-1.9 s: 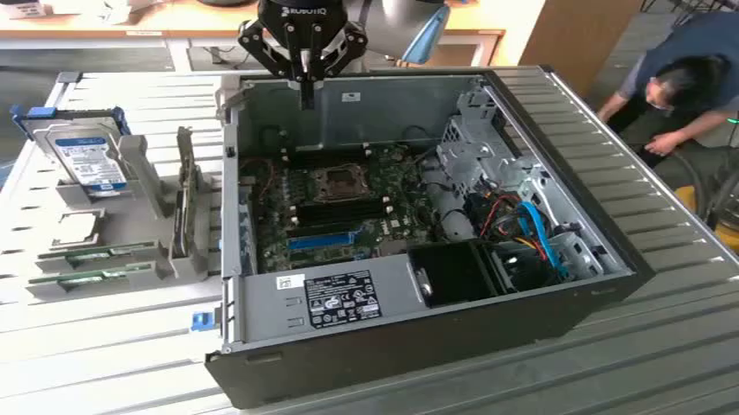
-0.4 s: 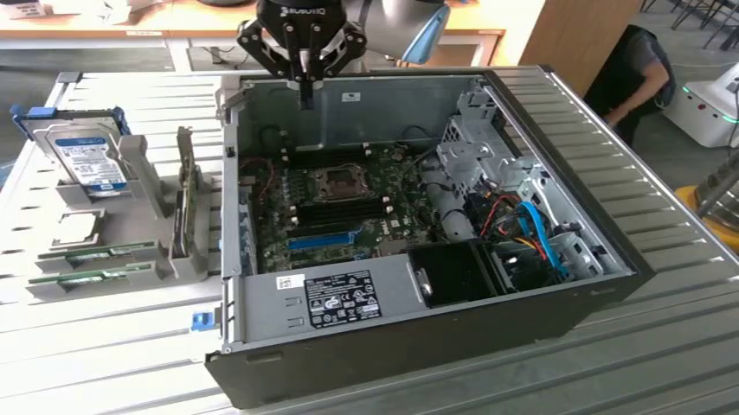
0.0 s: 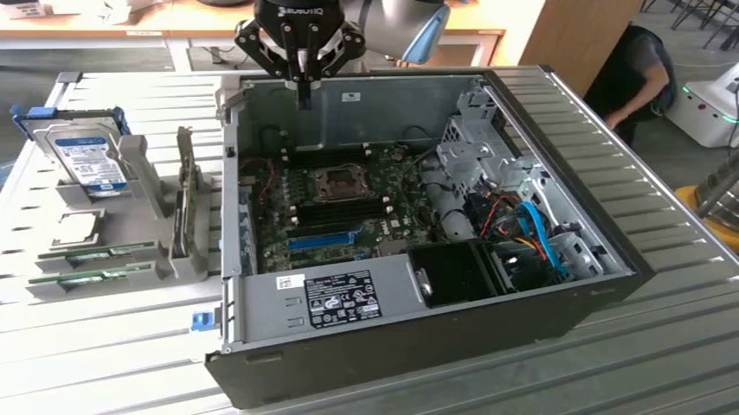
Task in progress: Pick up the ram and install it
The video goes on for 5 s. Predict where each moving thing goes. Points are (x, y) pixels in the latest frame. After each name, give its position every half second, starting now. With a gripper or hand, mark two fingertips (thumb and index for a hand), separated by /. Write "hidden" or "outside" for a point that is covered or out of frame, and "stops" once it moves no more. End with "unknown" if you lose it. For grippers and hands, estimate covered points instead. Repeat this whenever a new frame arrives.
black two-finger gripper: (301, 110)/(307, 110) (297, 110)/(303, 110) (289, 110)/(296, 110) (279, 110)/(286, 110) (272, 111)/(279, 111) (264, 111)/(271, 111) (254, 112)/(261, 112) (244, 113)/(251, 113) (232, 114)/(239, 114) (219, 115)/(226, 115) (207, 116)/(214, 116)
bystander's hand: (604, 122)/(607, 130) (624, 128)/(625, 138) (613, 124)/(613, 133) (601, 116)/(602, 124) (591, 111)/(592, 118) (601, 118)/(603, 126) (615, 124)/(616, 133) (628, 119)/(627, 129) (634, 103)/(628, 110) (626, 99)/(620, 106) (627, 98)/(623, 106)

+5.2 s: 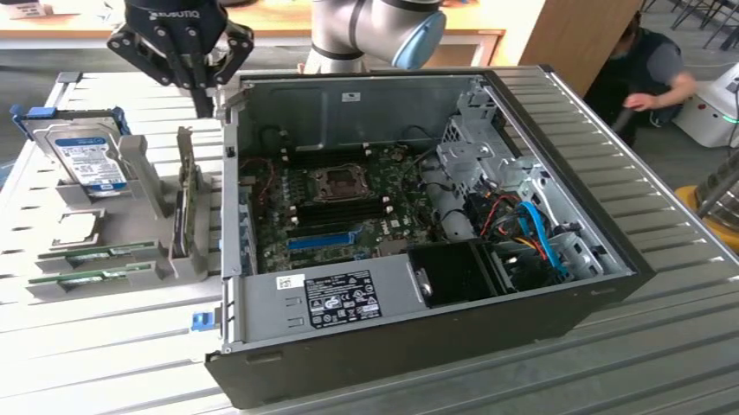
black two-finger gripper: (202, 116)/(209, 116) (188, 118)/(195, 118) (174, 119)/(181, 119) (160, 119)/(167, 119) (146, 120)/(153, 120) (133, 122)/(140, 122) (120, 122)/(127, 122) (107, 124)/(114, 124) (94, 125)/(100, 125) (80, 126)/(87, 126) (66, 127)/(73, 127)
bystander's hand: (628, 98)/(624, 106) (632, 106)/(628, 114) (626, 109)/(622, 116) (603, 103)/(600, 110) (585, 99)/(582, 105) (591, 98)/(589, 106) (598, 97)/(595, 106) (594, 86)/(591, 94) (594, 78)/(591, 86) stops

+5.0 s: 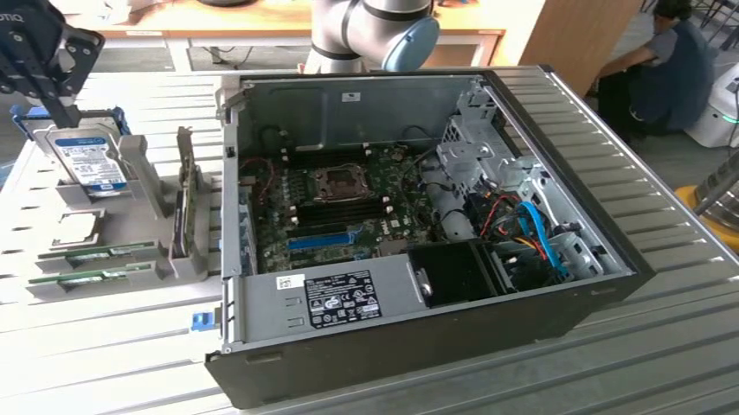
black two-finger gripper: (66, 127)/(73, 127) (55, 128)/(63, 128) (46, 128)/(54, 128) (40, 129)/(49, 129) (35, 130)/(43, 130) (30, 131)/(38, 131) (28, 133)/(36, 133) (26, 135)/(34, 135) (24, 137)/(32, 137) (22, 142)/(30, 142) (19, 148)/(28, 148)

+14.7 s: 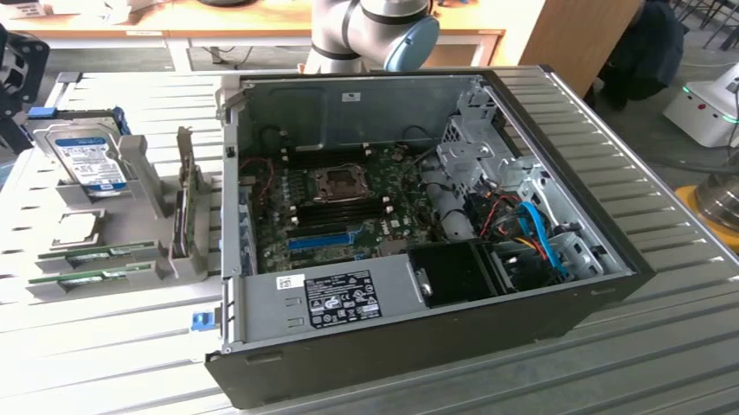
bystander's hand: outside outside outside outside (634, 66)/(636, 75) outside outside outside (636, 17)/(633, 24) stops

